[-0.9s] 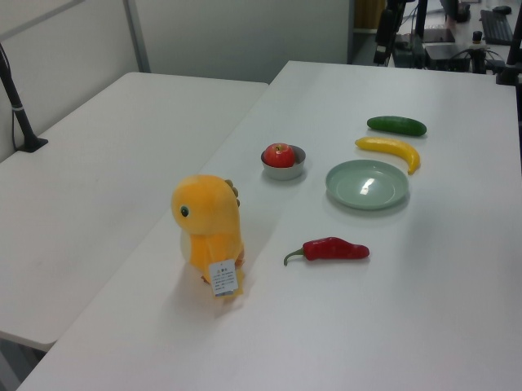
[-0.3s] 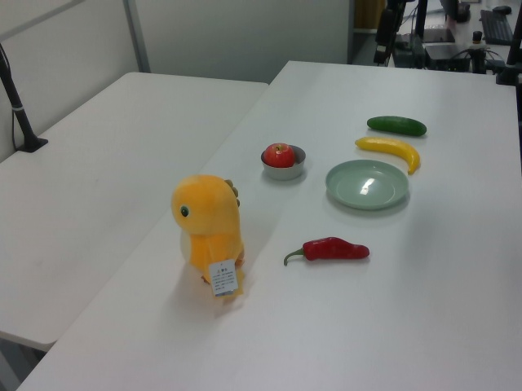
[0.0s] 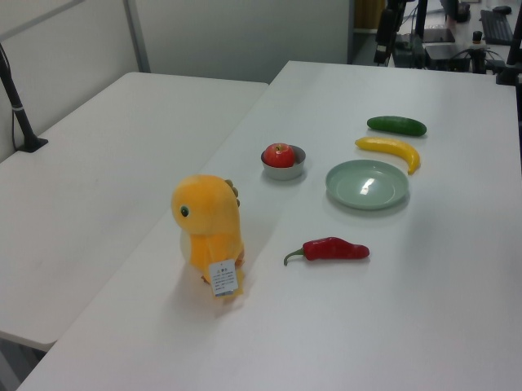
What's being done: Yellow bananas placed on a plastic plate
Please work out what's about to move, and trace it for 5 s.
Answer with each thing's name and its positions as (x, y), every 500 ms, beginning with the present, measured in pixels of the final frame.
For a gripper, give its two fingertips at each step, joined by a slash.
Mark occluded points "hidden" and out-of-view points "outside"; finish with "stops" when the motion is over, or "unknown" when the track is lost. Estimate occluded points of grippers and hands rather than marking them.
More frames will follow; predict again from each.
yellow banana: (391, 149) (391, 149) (391, 149) (391, 149) (391, 149) (391, 149) (391, 149) (394, 148) (393, 143) (395, 118) (402, 97)
gripper: (387, 51)/(379, 63) (393, 53)/(386, 65) (398, 49)/(395, 61) (396, 72)/(388, 85) (394, 106)/(386, 120) (393, 123)/(385, 138) (393, 133)/(386, 148) (391, 143)/(389, 148) (391, 141)/(388, 146) (391, 114)/(388, 119) (400, 92)/(397, 96)

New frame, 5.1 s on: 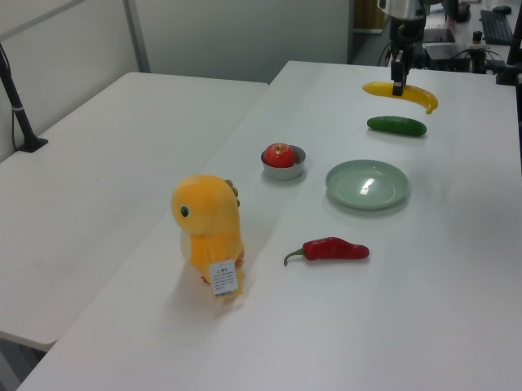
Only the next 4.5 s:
yellow banana: (403, 94) (385, 124) (374, 156) (368, 176) stops
gripper: (400, 91)/(397, 96) (386, 117)/(382, 122) (373, 153)/(368, 158) (366, 171)/(361, 176) (368, 164)/(357, 177) (372, 135)/(358, 151) (401, 72)/(385, 85) (413, 49)/(395, 61) (412, 52)/(397, 65) (394, 51)/(384, 64)

